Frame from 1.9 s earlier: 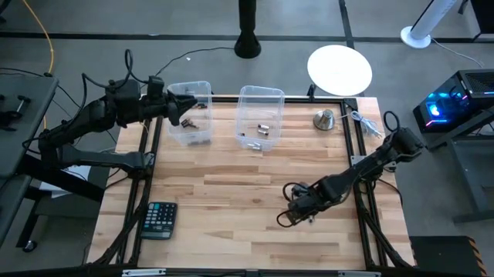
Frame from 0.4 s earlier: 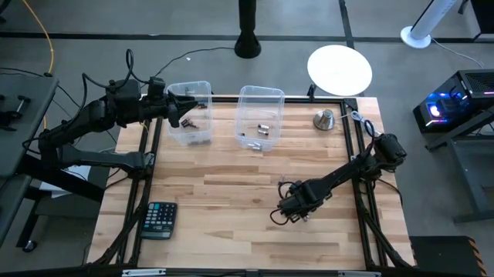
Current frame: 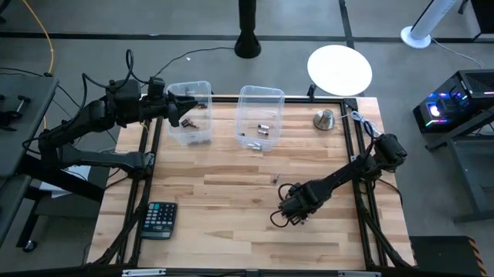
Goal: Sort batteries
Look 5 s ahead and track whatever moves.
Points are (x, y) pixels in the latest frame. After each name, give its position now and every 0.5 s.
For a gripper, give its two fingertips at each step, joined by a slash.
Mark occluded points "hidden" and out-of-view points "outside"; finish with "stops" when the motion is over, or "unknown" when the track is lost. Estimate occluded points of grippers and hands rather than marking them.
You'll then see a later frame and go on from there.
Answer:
clear plastic bin with silver batteries: (259, 117) (259, 117) (259, 117) (259, 117) (259, 117) (259, 117) (257, 114) (254, 110) stops
robot's left gripper: (194, 99)/(197, 102) (194, 98)/(197, 102) (194, 99)/(197, 101) (194, 99)/(197, 102) (194, 98)/(197, 101) (194, 92)/(196, 94) stops
robot's right gripper: (304, 214)/(310, 209) (304, 220)/(309, 215) (291, 230)/(296, 225) (293, 233)/(297, 228) (296, 228)/(297, 226) (292, 204)/(292, 204) (263, 136)/(263, 136) (257, 120)/(257, 119) (258, 139)/(258, 139) (259, 111)/(261, 110) (272, 147)/(277, 140)

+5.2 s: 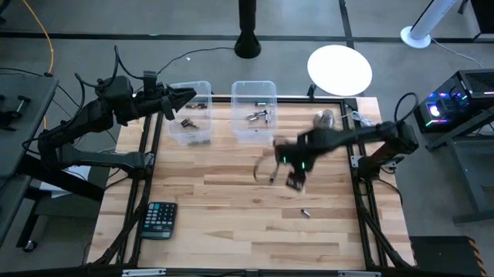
silver battery with black end: (306, 213) hidden hidden hidden hidden hidden (242, 131) stops
robot's left gripper: (194, 90)/(196, 92) (194, 94)/(196, 97) (194, 94)/(196, 97) (211, 129)/(214, 133) (223, 149)/(226, 154) (221, 149)/(224, 153) (222, 150)/(224, 155) (222, 153)/(224, 158) (222, 153)/(224, 158) (225, 136)/(227, 141) (212, 116)/(216, 120)
robot's right gripper: (293, 177)/(296, 168) (305, 209)/(310, 202) (303, 217)/(308, 210) (309, 201)/(310, 200) (267, 126)/(267, 126) (263, 121)/(268, 117) (273, 164)/(281, 164) (270, 176)/(278, 178) (286, 171)/(287, 171) (277, 117)/(278, 117) (258, 112)/(263, 111)

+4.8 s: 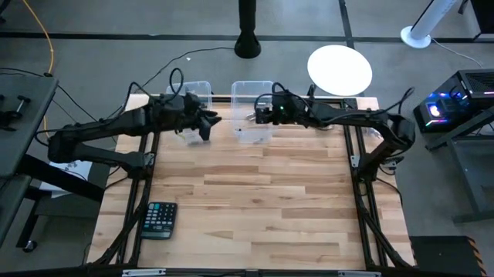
robot's left gripper: (218, 115)/(221, 119) (198, 111)/(204, 114) (203, 125)/(203, 125) (205, 129)/(205, 129) (208, 136)/(208, 136) (208, 117)/(208, 117) (200, 137)/(200, 137) (192, 140)/(192, 140) (193, 141)/(193, 141) (193, 141)/(193, 141) (195, 145)/(195, 145)
robot's right gripper: (259, 114)/(261, 114) (262, 101)/(267, 100) (267, 99)/(272, 98) (266, 104)/(271, 102) (266, 103)/(271, 102) (270, 101)/(274, 99) (303, 117)/(303, 117) (306, 137)/(306, 137) (287, 135)/(287, 135) (290, 152)/(290, 152) (297, 164)/(297, 164)

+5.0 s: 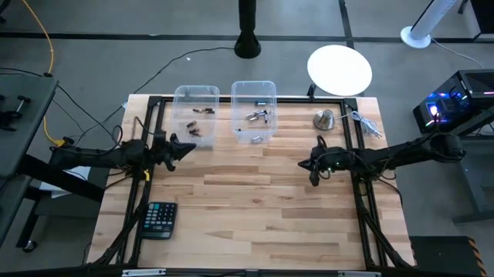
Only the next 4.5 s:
robot's right gripper: (297, 164)/(297, 164) (308, 161)/(308, 161) (311, 153)/(311, 153) stops

